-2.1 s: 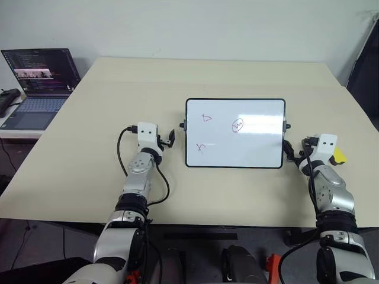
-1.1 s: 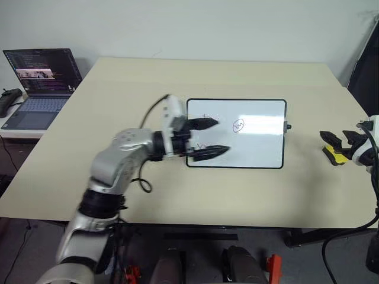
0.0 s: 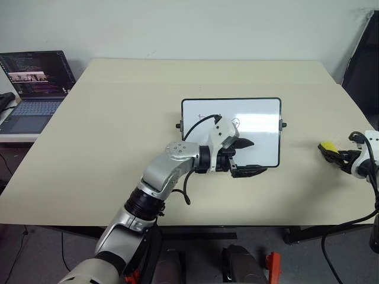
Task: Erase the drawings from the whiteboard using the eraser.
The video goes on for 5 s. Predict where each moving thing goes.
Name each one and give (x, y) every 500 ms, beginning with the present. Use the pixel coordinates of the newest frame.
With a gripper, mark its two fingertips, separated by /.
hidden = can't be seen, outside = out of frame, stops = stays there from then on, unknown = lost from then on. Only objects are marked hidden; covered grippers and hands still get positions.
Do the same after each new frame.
yellow and black eraser: (330, 151) (331, 138) (243, 100) (212, 112) (203, 139) (219, 121) (268, 152) (270, 143) (250, 136) (209, 142) (200, 160)
left gripper: (268, 168)/(255, 143) (253, 164)/(241, 140) (188, 154)/(174, 133) (173, 155)/(155, 135) (174, 151)/(157, 131) (175, 151)/(159, 130) (168, 160)/(156, 136) (168, 155)/(156, 132) (170, 155)/(157, 133) (171, 161)/(157, 140) (171, 160)/(157, 139)
right gripper: (323, 154)/(335, 150) (327, 143)/(337, 139) (239, 107)/(251, 95) (211, 118)/(219, 107) (203, 144)/(208, 133) (217, 128)/(224, 117) (264, 159)/(272, 147) (267, 151)/(274, 138) (248, 144)/(254, 131) (209, 148)/(214, 136) (200, 166)/(205, 154)

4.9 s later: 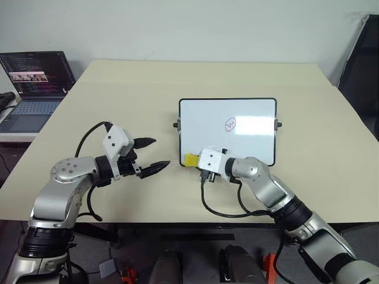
yellow and black eraser: (195, 161) (230, 150) (293, 139) (293, 125) (284, 122) (257, 117) (237, 128) (263, 125) (289, 122) (323, 144) (327, 151)
left gripper: (171, 161)/(156, 140) (172, 154)/(158, 133) (172, 147)/(159, 124) (170, 144)/(157, 120) (170, 140)/(156, 117) (173, 143)/(160, 119) (176, 144)/(163, 121) (178, 144)/(166, 120) (180, 143)/(168, 119) (194, 152)/(183, 127) (196, 155)/(187, 130)
right gripper: (195, 167)/(200, 156) (228, 157)/(233, 144) (290, 146)/(297, 133) (290, 133)/(298, 120) (281, 130)/(289, 117) (255, 125)/(263, 113) (236, 135)/(243, 123) (261, 133)/(269, 121) (285, 131)/(295, 118) (319, 149)/(330, 142) (321, 154)/(336, 149)

